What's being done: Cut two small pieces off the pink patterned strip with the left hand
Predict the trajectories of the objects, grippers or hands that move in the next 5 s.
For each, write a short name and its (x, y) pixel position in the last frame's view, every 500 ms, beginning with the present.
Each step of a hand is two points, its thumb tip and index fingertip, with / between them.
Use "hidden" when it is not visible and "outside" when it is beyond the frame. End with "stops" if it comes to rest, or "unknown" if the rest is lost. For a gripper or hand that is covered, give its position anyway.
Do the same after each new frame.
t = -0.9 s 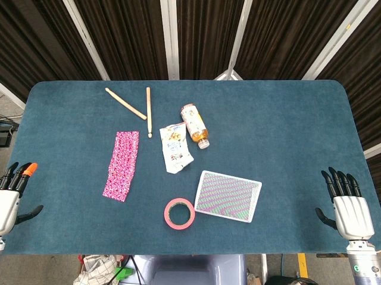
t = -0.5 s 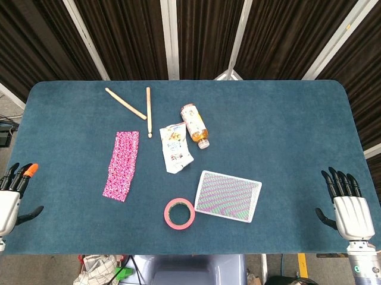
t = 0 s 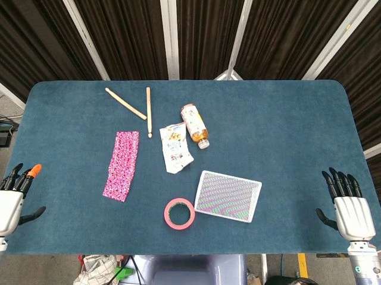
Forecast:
pink patterned card: (115, 192) (115, 192) (115, 192) (115, 192) (116, 193) (117, 198) (110, 204) (105, 206) stops
left robot hand: (45, 207)/(40, 165) (57, 197)/(60, 166) (79, 198)/(87, 175) (97, 200)/(108, 183) (104, 204)/(116, 189) (104, 209)/(116, 194) (98, 216)/(109, 201) (96, 214)/(108, 197) (97, 199)/(107, 182) (105, 196)/(115, 180) (105, 195)/(115, 179)
right robot hand: (317, 209)/(323, 172) (318, 210)/(324, 172) (319, 209)/(326, 171) (321, 208)/(328, 171) (322, 208)/(331, 170) (324, 208)/(333, 170) stops

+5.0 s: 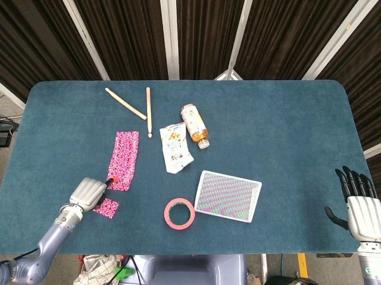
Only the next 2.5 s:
pink patterned card: (117, 182) (108, 181) (92, 182) (79, 183) stops
left robot hand: (105, 195)/(115, 179) (95, 196)/(104, 179) (79, 197)/(87, 180) (68, 198)/(74, 180) (74, 195)/(83, 168) (47, 214)/(40, 171)

